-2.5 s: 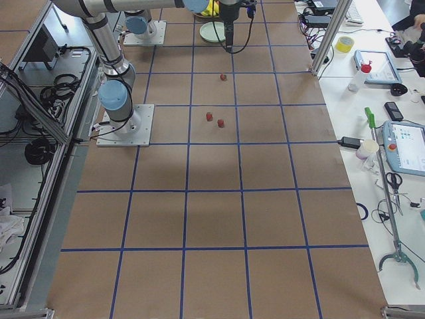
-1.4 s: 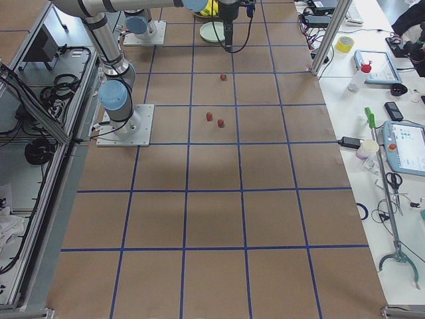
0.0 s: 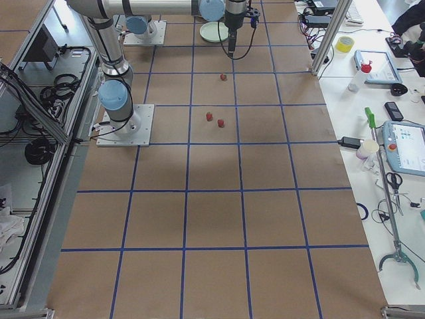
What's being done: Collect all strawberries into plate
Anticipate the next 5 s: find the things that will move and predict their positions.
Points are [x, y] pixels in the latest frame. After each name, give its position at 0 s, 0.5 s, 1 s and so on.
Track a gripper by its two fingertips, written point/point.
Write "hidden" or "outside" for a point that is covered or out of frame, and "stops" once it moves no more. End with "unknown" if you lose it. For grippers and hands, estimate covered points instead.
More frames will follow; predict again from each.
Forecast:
red strawberry: [223, 77] [223, 77] [223, 77] [223, 77] [223, 73] [222, 64] [221, 55] stops
robot's right gripper: [230, 43]/[230, 55] [227, 63]/[226, 74] [221, 74]/[220, 84] [221, 74]/[220, 84] [223, 77]/[222, 81] [222, 67]/[221, 71] [219, 55]/[218, 59] [219, 52]/[217, 60] [221, 51]/[218, 61] [224, 68]/[222, 79] [220, 99]/[218, 111]

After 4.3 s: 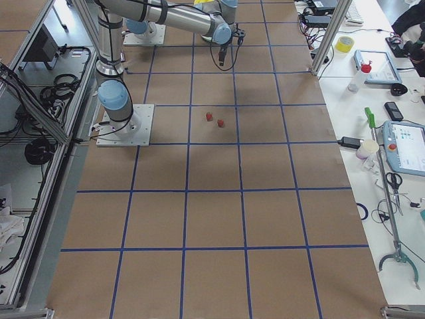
red strawberry: [209, 116] [209, 116] [209, 116] [209, 116] [210, 113] [216, 89] [219, 68] [218, 62] [217, 57] stops
robot's right gripper: [224, 57]/[221, 67] [222, 86]/[220, 97] [217, 107]/[214, 119] [210, 111]/[207, 122] [209, 115]/[207, 120] [215, 97]/[213, 101] [221, 65]/[219, 69] [218, 56]/[216, 60] [218, 54]/[215, 61] [220, 51]/[215, 61] [231, 57]/[228, 69]

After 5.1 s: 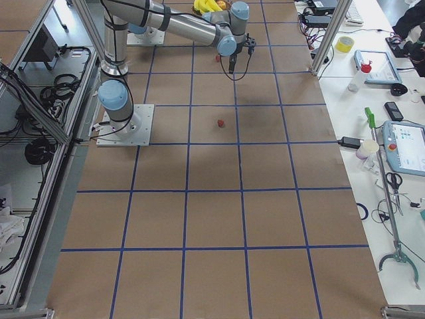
red strawberry: [220, 123] [220, 123] [220, 123] [220, 123] [220, 123] [218, 104] [214, 77] [210, 65] stops
robot's right gripper: [232, 63]/[230, 74] [230, 97]/[229, 110] [226, 112]/[224, 125] [221, 118]/[220, 129] [220, 122]/[219, 126] [222, 101]/[221, 105] [213, 73]/[211, 77] [210, 62]/[207, 65] [210, 60]/[208, 64] [214, 53]/[208, 64] [225, 55]/[221, 66]

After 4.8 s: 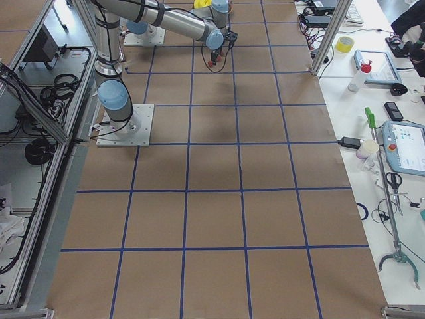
robot's left gripper: outside/[222, 2] outside/[222, 2] [223, 5]/[225, 13] [227, 24]/[229, 31] [224, 37]/[224, 44] [222, 43]/[222, 49] [220, 47]/[221, 53] [220, 51]/[220, 54] [222, 50]/[222, 52] [231, 32]/[232, 34] [228, 22]/[228, 24]
robot's right gripper: [220, 55]/[215, 65] [231, 51]/[230, 63] [235, 29]/[234, 42] [233, 25]/[232, 38] [233, 27]/[235, 39] [236, 30]/[237, 43] [235, 30]/[235, 43] stops

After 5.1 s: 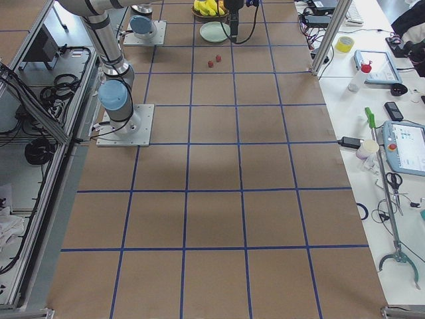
robot's left gripper: [227, 22]/[227, 24] [218, 23]/[218, 26] [217, 24]/[217, 28] [223, 19]/[225, 27] [231, 28]/[233, 35] [229, 40]/[230, 48] [223, 49]/[223, 56] [219, 52]/[220, 59] [216, 55]/[217, 61] [215, 58]/[215, 61] [221, 52]/[222, 55]

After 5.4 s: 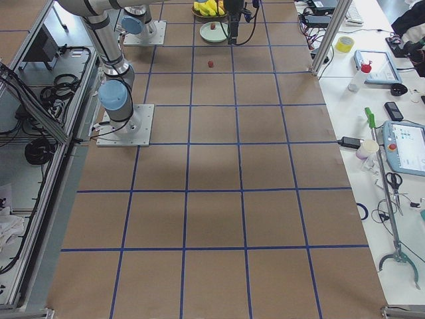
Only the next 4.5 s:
robot's left gripper: [229, 39]/[230, 41] [231, 22]/[231, 24] [220, 22]/[220, 25] [217, 23]/[217, 27] [224, 19]/[226, 26] [225, 35]/[227, 42] [219, 52]/[220, 59] [214, 57]/[214, 65] [211, 60]/[211, 66] [211, 61]/[211, 66]

